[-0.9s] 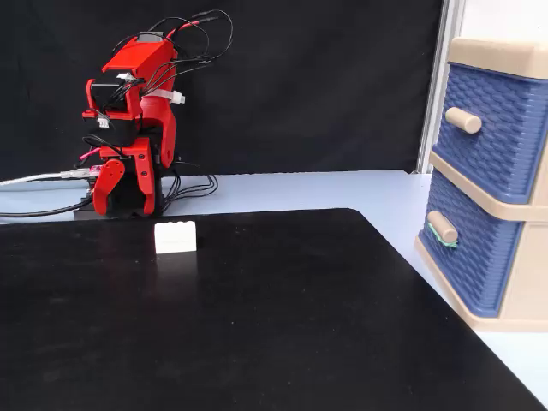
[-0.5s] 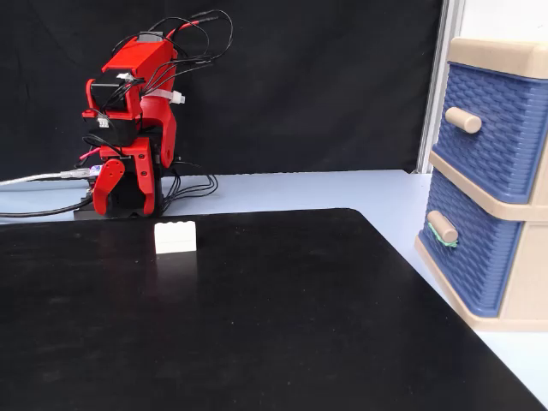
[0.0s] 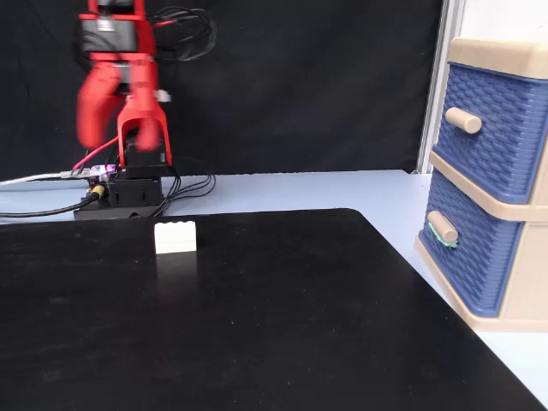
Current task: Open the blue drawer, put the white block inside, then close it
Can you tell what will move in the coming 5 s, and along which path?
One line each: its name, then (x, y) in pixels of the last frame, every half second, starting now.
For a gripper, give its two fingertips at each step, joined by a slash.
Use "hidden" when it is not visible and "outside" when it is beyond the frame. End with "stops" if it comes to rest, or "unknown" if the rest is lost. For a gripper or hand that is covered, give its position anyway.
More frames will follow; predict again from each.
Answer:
blue drawer with green-banded handle: (510, 241) (510, 241) (510, 241) (510, 241) (510, 241) (455, 236) (433, 235) stops
red robot gripper: (89, 146)/(146, 149) (277, 219)/(306, 182) (376, 247)/(397, 202) (429, 249)/(445, 203) (446, 248)/(455, 220) (375, 244)/(386, 222) (319, 246)/(339, 223) (192, 146)/(233, 141) (174, 149)/(188, 154) (173, 185)/(177, 195) (173, 214)/(176, 229)

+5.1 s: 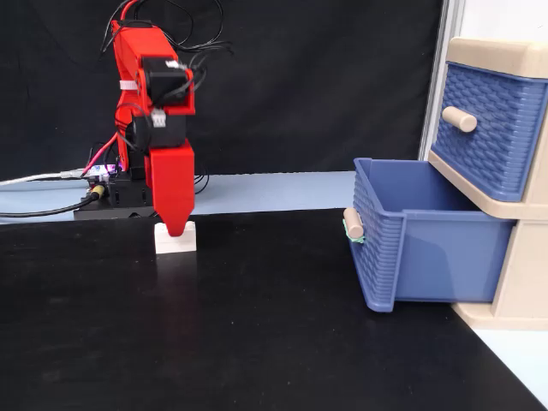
white block: (176, 237) (176, 237) (239, 174) (303, 111) (378, 129) hidden hidden hidden hidden hidden hidden
blue drawer with green-banded handle: (433, 235) (433, 235) (433, 235) (433, 235) (433, 235) (433, 235) (438, 236) (463, 236) (507, 239) stops
red robot gripper: (173, 219)/(176, 235) (172, 233)/(172, 247) (227, 173)/(241, 177) (283, 114)/(310, 108) (364, 142)/(393, 127) (352, 162)/(390, 146) (285, 202)/(341, 197) (336, 218)/(385, 206) (369, 213)/(417, 190) (208, 132)/(268, 115) (92, 204)/(142, 205)

